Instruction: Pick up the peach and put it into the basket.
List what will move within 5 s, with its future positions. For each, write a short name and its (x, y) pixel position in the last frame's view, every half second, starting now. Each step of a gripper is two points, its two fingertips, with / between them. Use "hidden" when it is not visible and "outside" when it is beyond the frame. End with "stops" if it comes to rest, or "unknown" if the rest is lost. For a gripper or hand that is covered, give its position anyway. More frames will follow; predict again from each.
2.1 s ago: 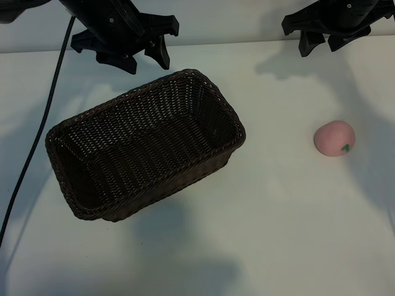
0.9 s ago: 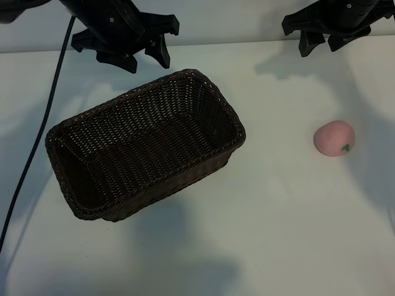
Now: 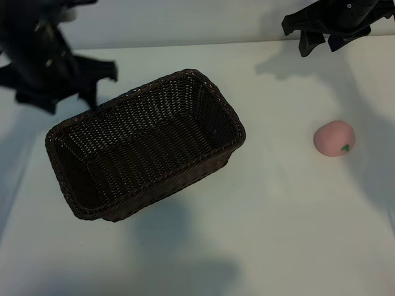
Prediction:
dark brown wicker basket: (146, 146) (146, 146) (146, 146) (147, 145) (150, 144) (154, 143) (162, 141) (168, 141) (164, 138) (165, 117) (182, 104)
robot's left gripper: (58, 105)/(94, 103) (26, 173)/(62, 163) (45, 173)/(76, 158) (69, 185)/(98, 171) (77, 185)/(105, 171) (80, 185)/(108, 171) (93, 181)/(103, 176) (97, 176)/(106, 172) (89, 167)/(97, 164) (70, 119)/(79, 116) (112, 106)/(120, 104)
robot's right gripper: (304, 51)/(330, 47) (304, 51)/(330, 46) (303, 51)/(330, 46) (299, 37)/(325, 32) (289, 31)/(314, 29) (294, 49)/(320, 46) stops

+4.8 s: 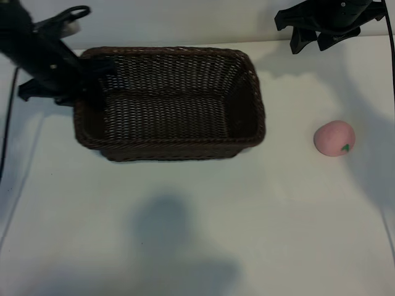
dark brown wicker basket: (170, 103) (200, 105) (207, 109) (206, 110) stops
robot's left gripper: (93, 108)/(102, 106) (129, 110)/(136, 108) (135, 115)/(142, 113) (136, 123)/(143, 121) (133, 123)/(140, 121) (117, 124)/(146, 120) (106, 77)/(138, 72) (128, 69)/(160, 65) (130, 65)/(162, 61) (131, 45)/(161, 40) (130, 44)/(161, 39)
robot's right gripper: (295, 48)/(319, 46) (294, 48)/(319, 45) (294, 48)/(319, 45) (294, 47)/(319, 45) (294, 47)/(318, 44) (294, 47)/(318, 44) (294, 47)/(318, 44) (294, 47)/(318, 44) (294, 48)/(319, 45) (296, 53)/(320, 50) (304, 59)/(329, 56)

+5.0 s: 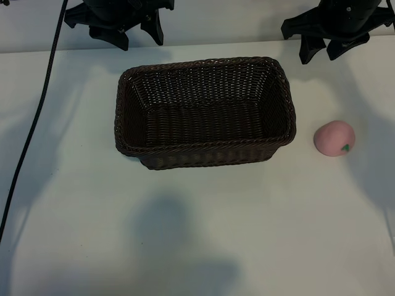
pink peach: (335, 139) (335, 139) (335, 139) (335, 139) (335, 139) (335, 139) (335, 136) (347, 90) (301, 74) (258, 95) (250, 109)
robot's left gripper: (130, 44)/(161, 39) (135, 45)/(166, 41) (141, 58)/(171, 54) (143, 62)/(172, 58) stops
robot's right gripper: (304, 59)/(329, 55) (308, 62)/(333, 59) (310, 85)/(335, 82) (317, 83)/(342, 80) (329, 102)/(354, 100) (333, 131)/(357, 130) (342, 134)/(344, 133) (354, 88)/(356, 87) (312, 59)/(314, 59) (254, 87)/(257, 86) (246, 105)/(251, 104)

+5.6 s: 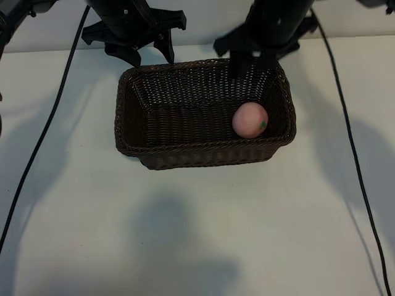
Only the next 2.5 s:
robot's right gripper: (234, 74)/(260, 67) (290, 37)/(315, 34) (306, 34)/(332, 30) (306, 34)/(332, 30) (306, 34)/(332, 30) (305, 39)/(331, 36)

